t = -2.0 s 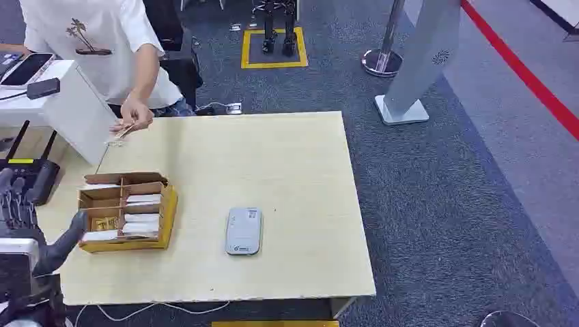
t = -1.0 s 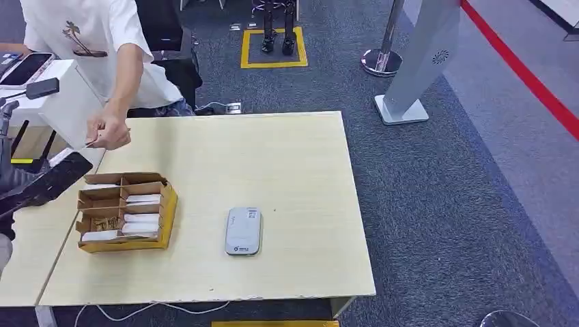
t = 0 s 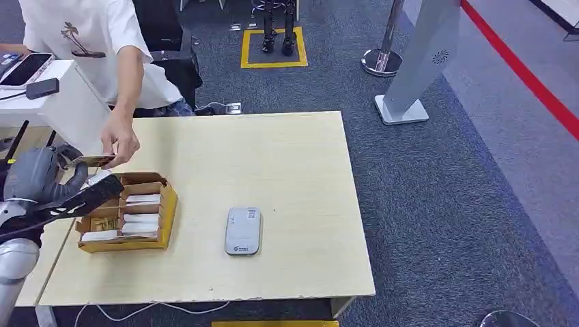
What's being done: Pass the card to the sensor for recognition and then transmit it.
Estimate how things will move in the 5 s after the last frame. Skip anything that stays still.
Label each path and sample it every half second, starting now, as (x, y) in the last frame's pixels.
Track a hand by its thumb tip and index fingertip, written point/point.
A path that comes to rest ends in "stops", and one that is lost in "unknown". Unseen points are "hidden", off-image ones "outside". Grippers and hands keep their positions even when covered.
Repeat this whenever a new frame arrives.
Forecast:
gold patterned card: (93, 161) (116, 165) (166, 178) (210, 201) (228, 216) (232, 221) (234, 224) (227, 220) (167, 182) (48, 142) (38, 127)
left robot hand: (82, 164)/(79, 154) (107, 171)/(103, 160) (158, 183)/(156, 173) (203, 206)/(202, 196) (220, 220)/(220, 210) (224, 225)/(224, 215) (227, 229)/(226, 219) (219, 225)/(219, 215) (159, 189)/(156, 179) (39, 148)/(32, 140) (30, 136)/(23, 126)
human hand on the right: (108, 155)/(108, 166) (121, 138)/(133, 153) (139, 129)/(146, 133) (136, 133)/(143, 136) (136, 134)/(142, 136) (135, 134)/(141, 136) (135, 135)/(141, 136) (135, 135)/(141, 136) (134, 134)/(140, 136) (113, 119)/(121, 124) (66, 114)/(65, 128)

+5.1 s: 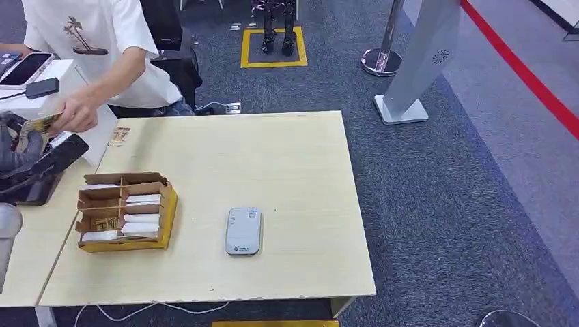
gold patterned card: (42, 125) (100, 128) (103, 126) (106, 129) (116, 134) (118, 137) stops
left robot hand: (34, 135)/(27, 125) (97, 137)/(90, 127) (106, 148)/(93, 105) (115, 176)/(100, 111) (124, 211)/(114, 146) (119, 257)/(118, 195) (112, 267)/(114, 206) (119, 249)/(114, 191) (126, 251)/(123, 191) (125, 255)/(126, 195) (128, 257)/(132, 200)
human hand on the right: (56, 114)/(52, 130) (114, 117)/(111, 133) (113, 111)/(113, 129) (112, 114)/(113, 129) (115, 126)/(117, 136) (125, 120)/(129, 127) (125, 117)/(133, 122) stops

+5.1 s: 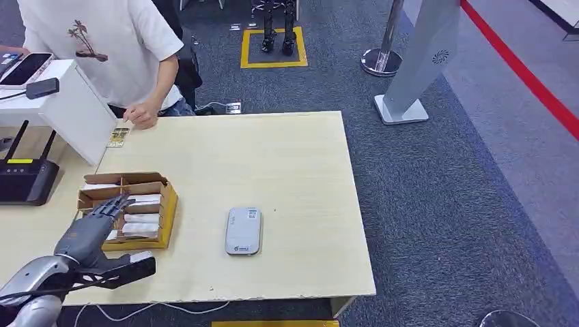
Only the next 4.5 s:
brownish gold card: hidden hidden (135, 236) (130, 239) (110, 215) (97, 190) (91, 167) (86, 145) (102, 130) (111, 122)
left robot hand: (129, 257)/(134, 201) (137, 261)/(140, 203) (134, 248)/(138, 226) (129, 240)/(132, 231) (111, 216)/(115, 207) (100, 191)/(102, 181) (95, 168)/(95, 158) (90, 145)/(87, 135) (97, 143)/(89, 107) (101, 142)/(90, 91)
human hand on the right: (125, 117)/(132, 121) (125, 118)/(132, 122) (125, 119)/(132, 123) (124, 120)/(132, 123) (123, 121)/(131, 123) (118, 124)/(126, 128) (110, 128)/(117, 134) (102, 132)/(108, 140) (111, 122)/(116, 131) (116, 117)/(121, 126)

